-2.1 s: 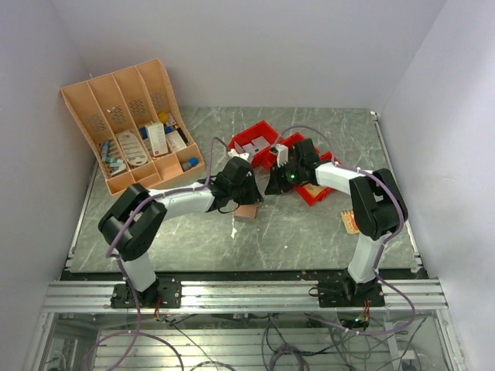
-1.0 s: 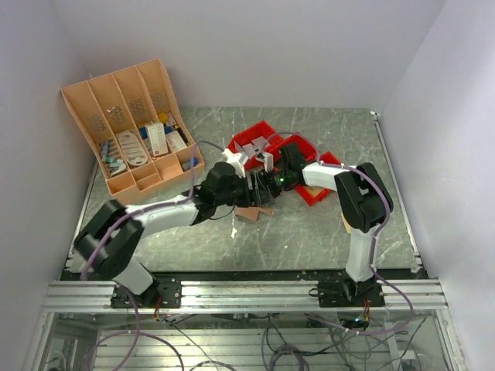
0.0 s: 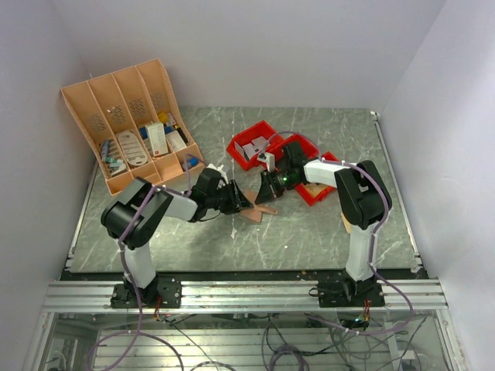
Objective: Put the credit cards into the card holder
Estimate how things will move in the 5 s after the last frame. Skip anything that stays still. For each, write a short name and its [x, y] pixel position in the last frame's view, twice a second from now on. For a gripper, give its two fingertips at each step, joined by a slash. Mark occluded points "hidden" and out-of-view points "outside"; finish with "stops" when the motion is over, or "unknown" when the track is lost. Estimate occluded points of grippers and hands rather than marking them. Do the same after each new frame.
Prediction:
brown leather card holder: [252, 206] [257, 188] [259, 206] [258, 222] hidden [259, 230] stops
robot's left gripper: [247, 209]/[253, 207] [250, 193]/[250, 193] [257, 203]/[257, 203] [257, 224]/[258, 234] [249, 222]/[264, 240] [247, 231]/[248, 231] [248, 227]/[249, 227] [245, 231]/[245, 231] [245, 231]/[245, 231] [245, 231]/[245, 231] [252, 225]/[252, 225]
robot's right gripper: [256, 203]/[256, 203] [269, 184]/[270, 184] [293, 169]/[293, 168] [295, 170]/[295, 170] [286, 179]/[289, 170] [269, 198]/[266, 187] [260, 204]/[256, 197] [252, 214]/[248, 208] [250, 212]/[249, 210] [250, 212]/[249, 211] [253, 213]/[253, 212]

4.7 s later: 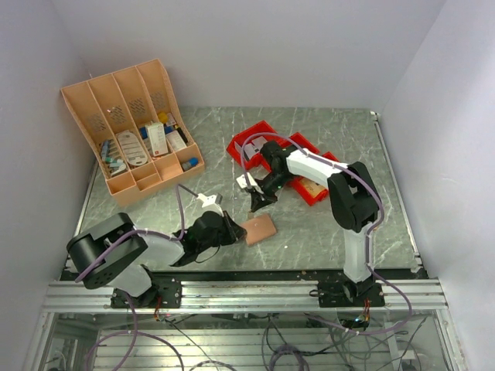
robot's left gripper: [245, 230]/[245, 230] [254, 227]/[254, 227] [253, 229]/[253, 229] [253, 229]/[253, 229] [253, 228]/[253, 228] [254, 228]/[254, 228] [254, 228]/[254, 228] [254, 229]/[254, 229] [253, 229]/[253, 229] [257, 222]/[257, 221] [257, 221]/[257, 221]
robot's right gripper: [252, 211]/[251, 211] [254, 214]/[254, 214] [260, 221]/[259, 221] [262, 226]/[261, 226] [262, 224]/[262, 223] [261, 224]/[260, 223] [262, 225]/[261, 224] stops

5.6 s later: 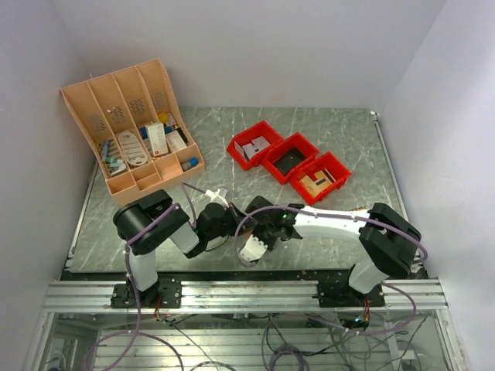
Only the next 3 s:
robot's left gripper: [259, 224]/[259, 224] [258, 225]/[258, 225] [258, 226]/[258, 226] [256, 227]/[256, 227] [248, 212]/[253, 210] [213, 154]/[237, 156] [201, 125]/[229, 130]
robot's right gripper: [262, 228]/[262, 227] [263, 228]/[262, 228] [262, 229]/[262, 229] [263, 231]/[259, 228] [268, 213]/[263, 202] [309, 130]/[329, 111] [330, 92]/[356, 84]

